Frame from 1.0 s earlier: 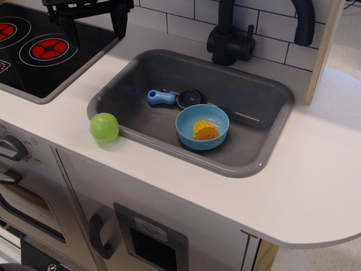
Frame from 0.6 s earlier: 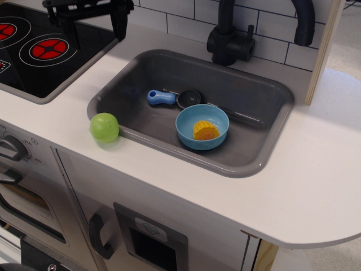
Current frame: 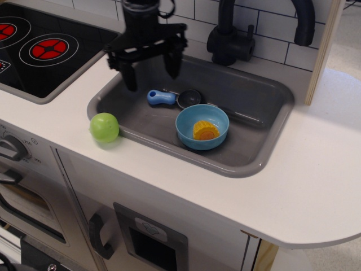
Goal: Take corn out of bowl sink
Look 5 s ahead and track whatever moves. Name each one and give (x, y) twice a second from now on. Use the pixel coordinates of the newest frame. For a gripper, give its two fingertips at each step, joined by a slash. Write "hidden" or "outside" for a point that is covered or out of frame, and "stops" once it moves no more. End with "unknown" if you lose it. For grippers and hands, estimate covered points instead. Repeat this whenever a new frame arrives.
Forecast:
yellow toy corn piece: (206, 131) (206, 131) (206, 131) (206, 131) (208, 131) (212, 131) (213, 133) (202, 110) (177, 97) (152, 109) (151, 125)
black robot gripper: (133, 90)/(174, 77) (172, 113)/(210, 100) (190, 126)/(224, 113) (193, 132)/(226, 117) (193, 136)/(225, 122) (196, 135)/(220, 124) (196, 135)/(217, 125) (184, 110)/(205, 100) (158, 97)/(180, 86) (134, 107)/(157, 98) (133, 119)/(161, 111)

